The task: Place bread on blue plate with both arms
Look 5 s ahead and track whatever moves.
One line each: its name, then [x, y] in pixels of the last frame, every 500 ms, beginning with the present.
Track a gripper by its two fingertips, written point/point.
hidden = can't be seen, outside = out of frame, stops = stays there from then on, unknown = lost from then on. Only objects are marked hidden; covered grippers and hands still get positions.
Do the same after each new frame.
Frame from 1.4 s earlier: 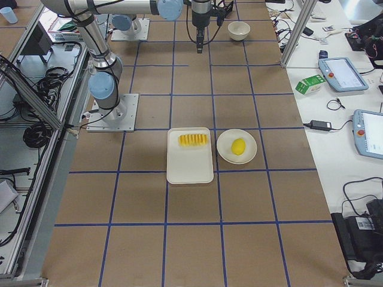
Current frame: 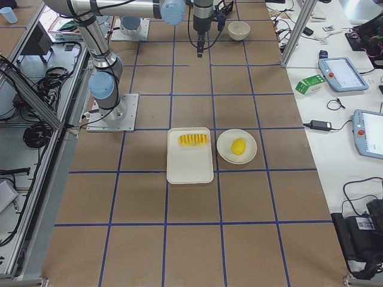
ridged yellow bread: [193, 140] [193, 140] [193, 140] [193, 140] [193, 140] [193, 140] [193, 140] [194, 137] [198, 127] [202, 116] [204, 100]
right gripper: [200, 57]/[200, 54] [202, 84]/[202, 80] [202, 111]/[202, 106] [201, 124]/[202, 118] [201, 137]/[201, 131] [200, 147]/[200, 140] [200, 145]/[200, 139] [200, 141]/[200, 135] [205, 130]/[205, 125] [208, 118]/[208, 113] [210, 103]/[211, 98]

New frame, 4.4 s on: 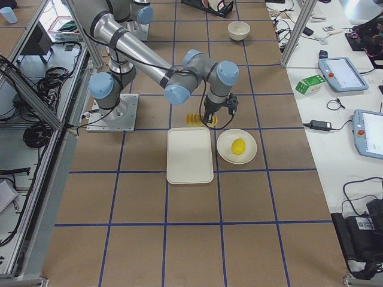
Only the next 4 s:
ridged yellow bread: [201, 120] [203, 104] [204, 94] [206, 85] [206, 75] [207, 65] [210, 62] [210, 59] [211, 57]
right gripper: [208, 123]/[208, 118] [210, 106]/[210, 101] [211, 96]/[211, 91] [212, 87]/[212, 82] [212, 76]/[212, 72] [212, 66]/[212, 62] [215, 63]/[215, 59] [215, 60]/[215, 56] [215, 58]/[215, 54]

